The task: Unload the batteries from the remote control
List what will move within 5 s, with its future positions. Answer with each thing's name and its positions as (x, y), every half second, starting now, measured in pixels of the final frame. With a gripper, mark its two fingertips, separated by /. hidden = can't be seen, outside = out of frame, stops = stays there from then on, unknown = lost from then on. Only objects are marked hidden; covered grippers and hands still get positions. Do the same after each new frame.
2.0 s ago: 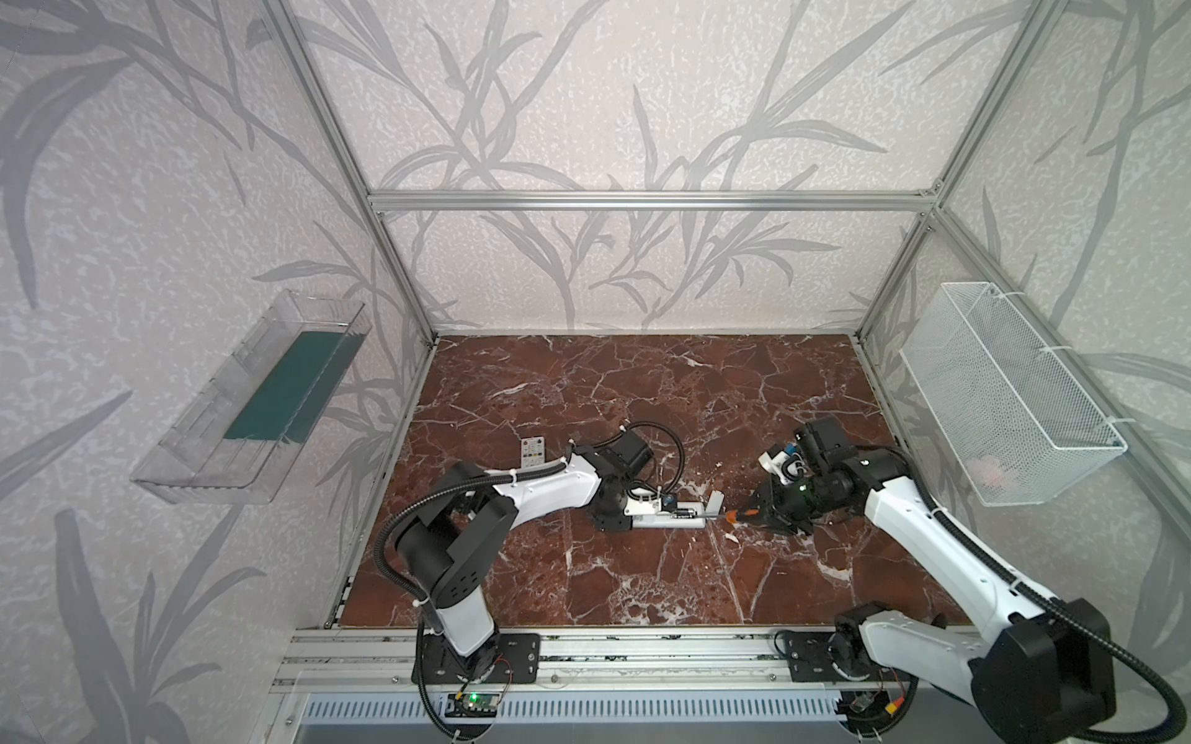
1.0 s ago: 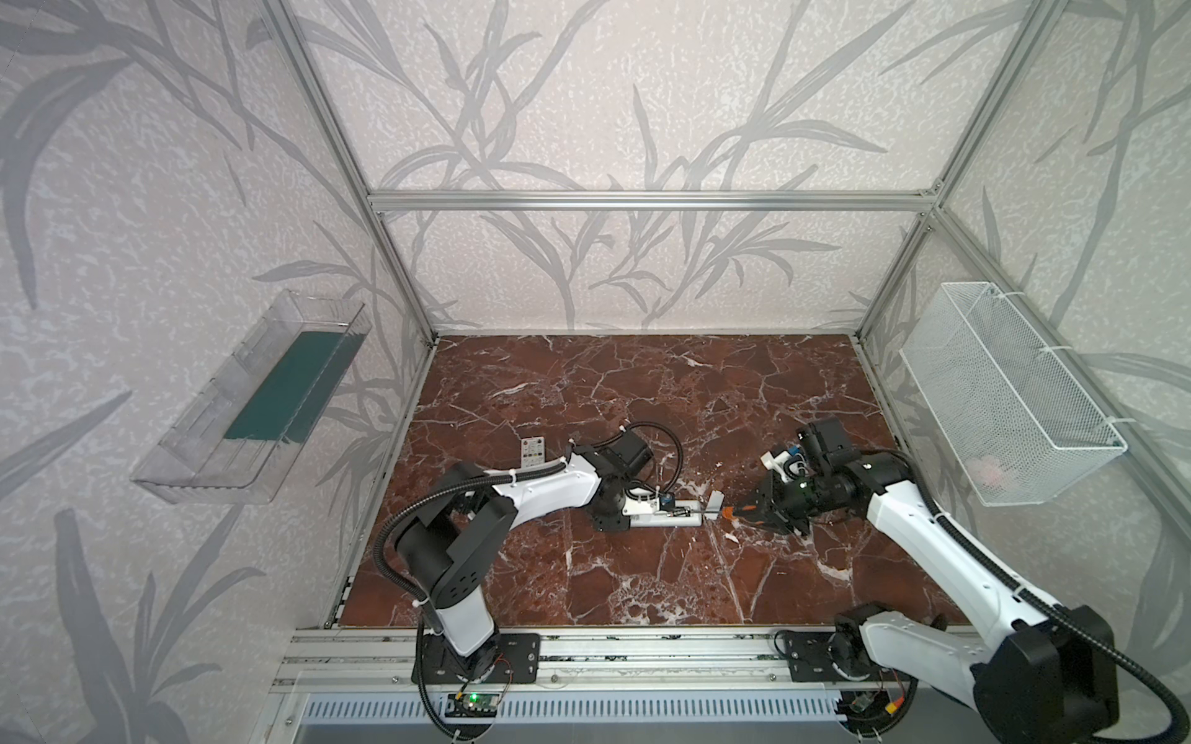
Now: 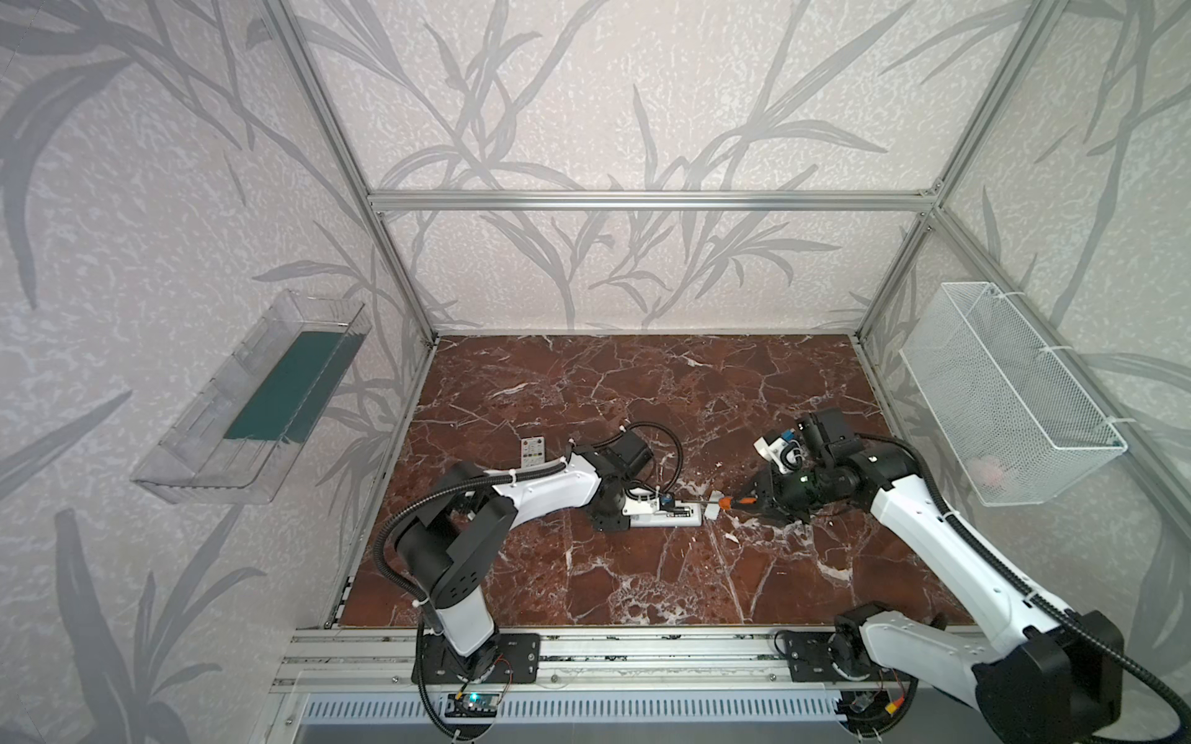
white remote with open battery compartment: (657, 517) (657, 517) (657, 517) (666, 522) (684, 530) (685, 523) (687, 523) (670, 511) (652, 508) stops
orange-handled screwdriver: (728, 502) (731, 510) (726, 515) (730, 497) (721, 488) (717, 489) (720, 489) (709, 480) (710, 483) stops
robot's left gripper: (621, 507)/(620, 528) (621, 509)/(621, 530) (621, 509)/(621, 530) (628, 517)/(630, 537) (652, 549)/(664, 556) (663, 546)/(675, 538) (667, 544)/(678, 533) (642, 534)/(657, 539) (609, 515)/(620, 533) stops
robot's right gripper: (733, 505)/(740, 510) (741, 514)/(750, 517) (736, 518)/(745, 521) (738, 504)/(747, 507) (727, 486)/(736, 488) (722, 492)/(732, 492) (719, 491)/(728, 491) (715, 484)/(725, 484) (718, 480)/(728, 480) (714, 500)/(723, 501) (708, 496)/(717, 498)

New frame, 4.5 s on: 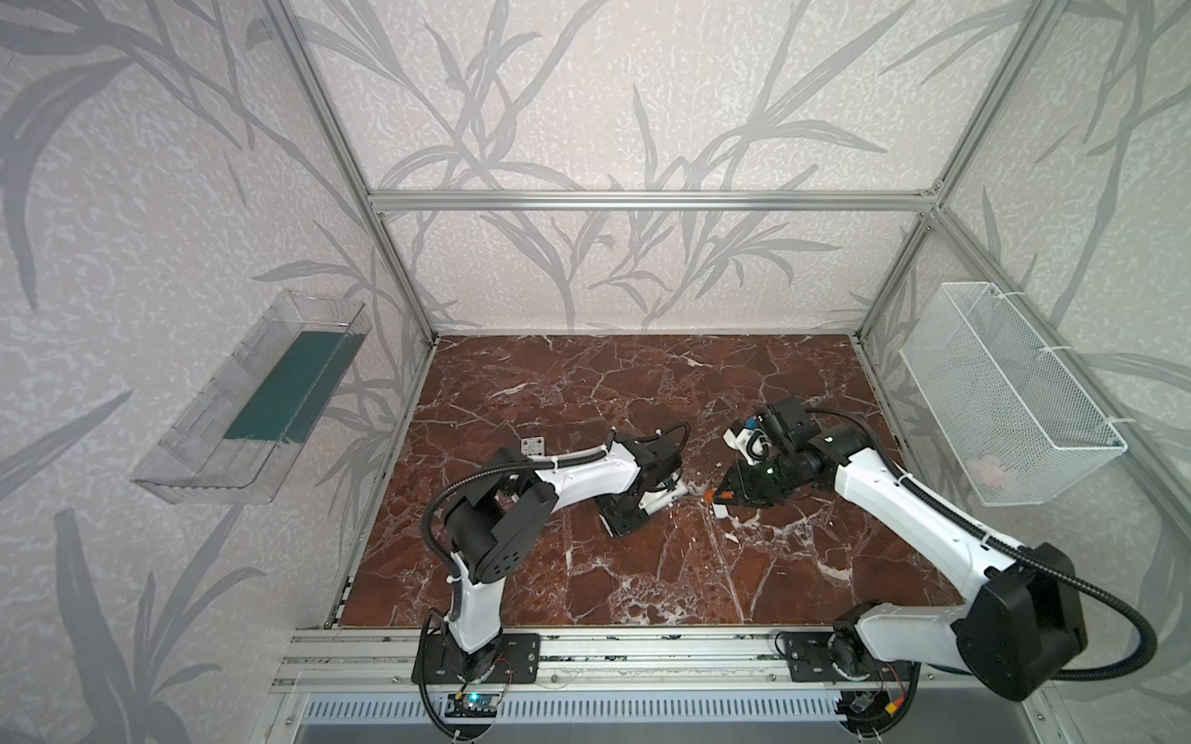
robot's left gripper: (609, 513)/(619, 531) (608, 512)/(619, 530) (609, 513)/(619, 531) (610, 515)/(621, 533) (612, 486)/(624, 505) (613, 496)/(627, 512) (623, 510)/(638, 525) (628, 521)/(643, 535) stops
robot's right gripper: (714, 500)/(723, 501) (708, 496)/(717, 498) (709, 493)/(718, 496) (705, 499)/(713, 503) (700, 474)/(709, 479) (694, 485)/(702, 490) (705, 502)/(713, 505) (714, 513)/(722, 514) (711, 508)/(721, 509) (711, 523)/(720, 525) (713, 531)/(721, 532)

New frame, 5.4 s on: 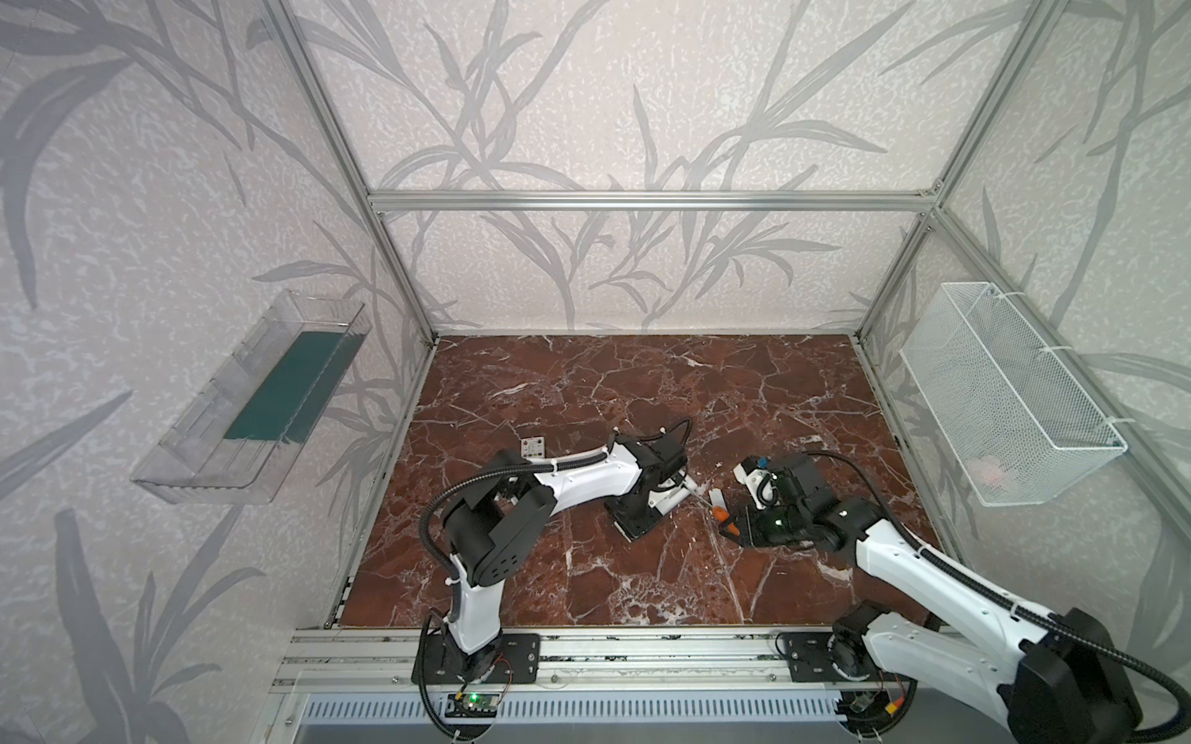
orange-handled screwdriver: (718, 513) (715, 502) (718, 508) (713, 498) (710, 490) (711, 491) (707, 508) (713, 508) (731, 484) (729, 454) (708, 443)
robot's left gripper: (627, 521)/(640, 537) (627, 521)/(640, 537) (627, 521)/(640, 537) (627, 521)/(640, 537) (627, 521)/(640, 537) (627, 521)/(640, 538) (628, 522)/(641, 538) (628, 522)/(641, 538) (625, 498)/(655, 534) (591, 462)/(635, 472) (637, 453)/(656, 438)
robot's right gripper: (721, 530)/(729, 530) (717, 512)/(726, 512) (721, 522)/(731, 522) (718, 507)/(728, 507) (713, 499)/(723, 500) (710, 498)/(719, 499) (708, 519)/(716, 521) (712, 518)/(721, 519) (732, 505)/(741, 506) (729, 478)/(737, 477) (709, 464)/(716, 461)

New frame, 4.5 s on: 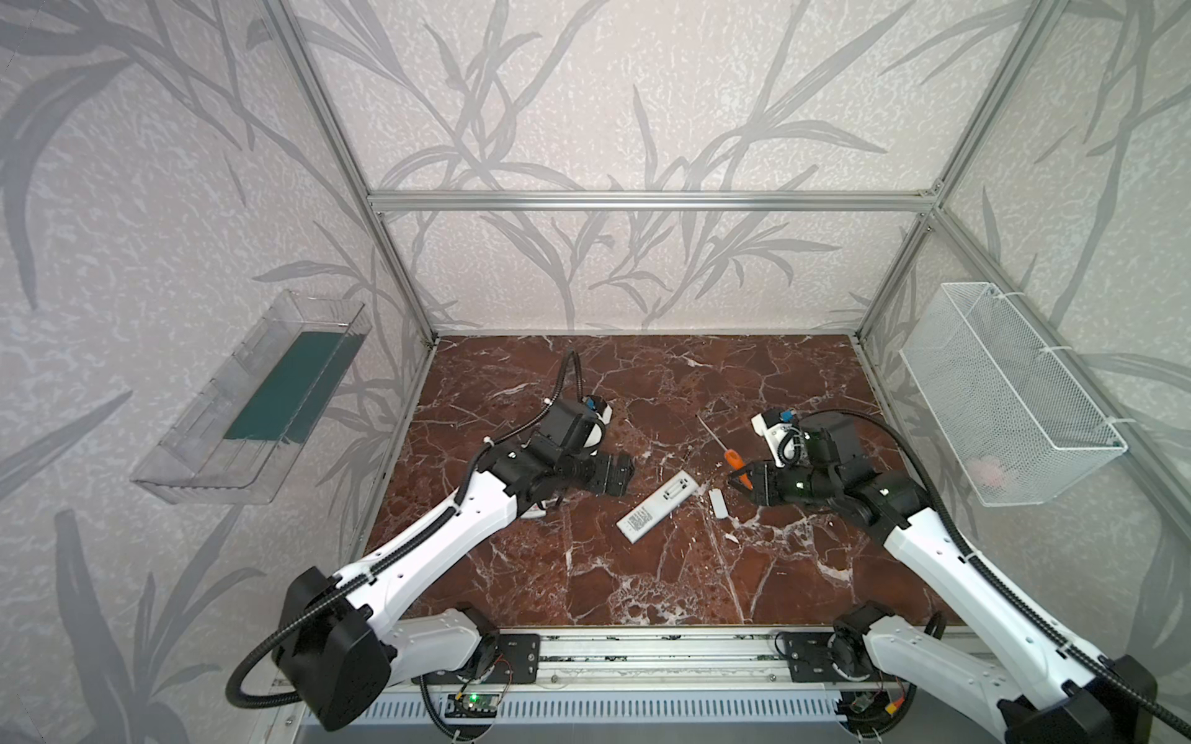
orange-handled screwdriver: (729, 454) (708, 443) (695, 447) (684, 457) (679, 471) (677, 478) (729, 467) (763, 484) stops
robot's left gripper: (591, 462)/(635, 472) (637, 453)/(656, 438) (675, 424)/(680, 415) (678, 424)/(679, 424) (678, 436)/(679, 436) (677, 443)/(678, 442) (636, 443)/(659, 432) (555, 464)/(585, 447) (524, 488)/(560, 470) (508, 481)/(547, 468) (517, 470)/(552, 462)
robot's right gripper: (729, 478)/(737, 477) (709, 464)/(716, 461) (688, 473)/(695, 470) (683, 477)/(696, 471) (678, 491)/(687, 488) (678, 499)/(682, 497) (726, 481)/(733, 482) (764, 487)/(773, 489) (765, 491)/(774, 492) (757, 485)/(784, 489) (745, 466)/(772, 467)

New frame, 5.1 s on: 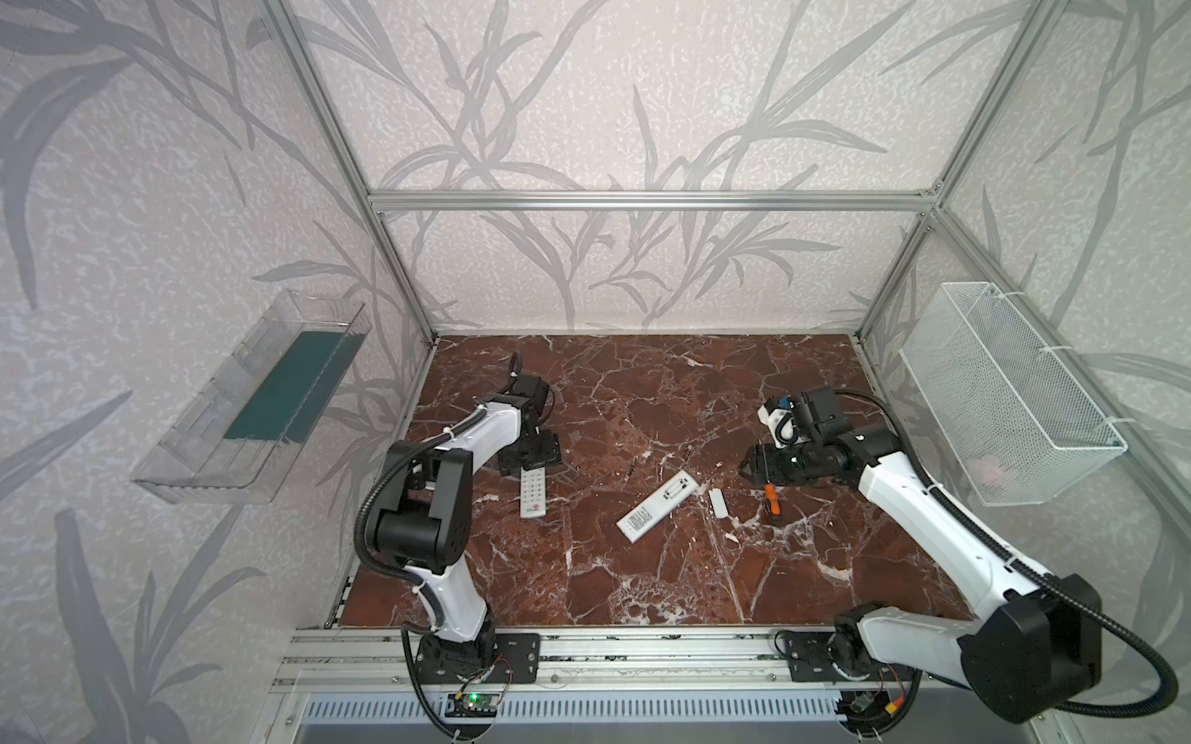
white remote with grey buttons: (532, 476) (534, 474) (551, 465) (619, 425) (651, 420) (653, 429) (653, 440) (658, 472) (657, 497) (661, 502) (655, 508)
white sliding battery cover: hidden hidden hidden (653, 454) (657, 466) (657, 475) (661, 483) (680, 507) (683, 523) stops
robot's left gripper: (518, 469)/(552, 462) (526, 457)/(545, 454) (546, 440)/(565, 435) (621, 378)/(625, 373) (658, 390)/(656, 389) (655, 393)/(655, 394) (633, 393)/(637, 394) (609, 423)/(618, 414) (610, 461)/(621, 452) (620, 473)/(627, 469) (623, 478)/(630, 473)
robot's right gripper: (740, 471)/(766, 471) (736, 487)/(762, 487) (709, 479)/(733, 480) (685, 467)/(688, 456) (660, 458)/(659, 443) (642, 459)/(644, 452) (646, 461)/(650, 452) (664, 509)/(674, 490) (664, 520)/(672, 498) (667, 524)/(675, 502) (666, 529)/(673, 506)

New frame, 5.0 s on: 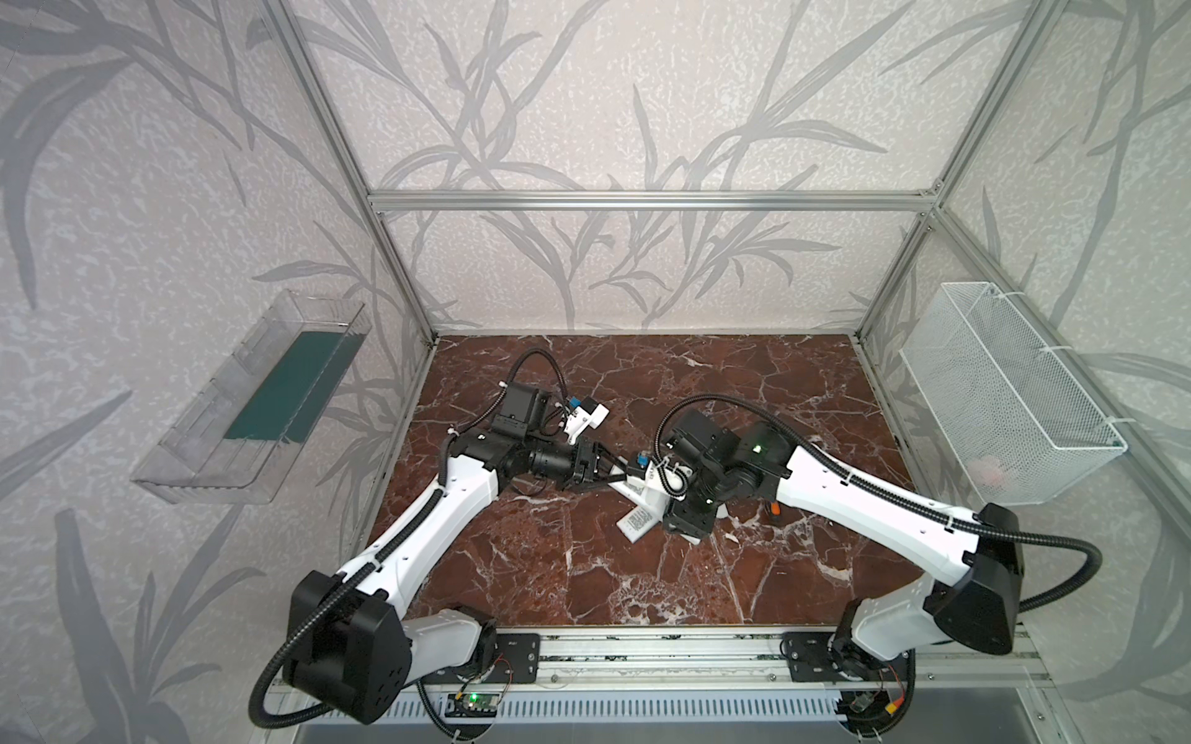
robot's left gripper: (623, 478)/(630, 473) (626, 479)/(629, 477) (626, 501)/(630, 499) (636, 510)/(641, 508) (643, 508)/(647, 507) (642, 508)/(647, 507) (642, 509)/(647, 508) (641, 509)/(646, 508) (638, 510)/(643, 508) stops
robot's right gripper: (666, 529)/(673, 506) (666, 527)/(675, 498) (702, 493)/(741, 474) (695, 528)/(732, 537) (679, 525)/(712, 533) (678, 523)/(709, 532) (677, 519)/(705, 528) (676, 516)/(702, 526) (672, 516)/(705, 518) (677, 518)/(717, 507) (722, 523)/(765, 515)

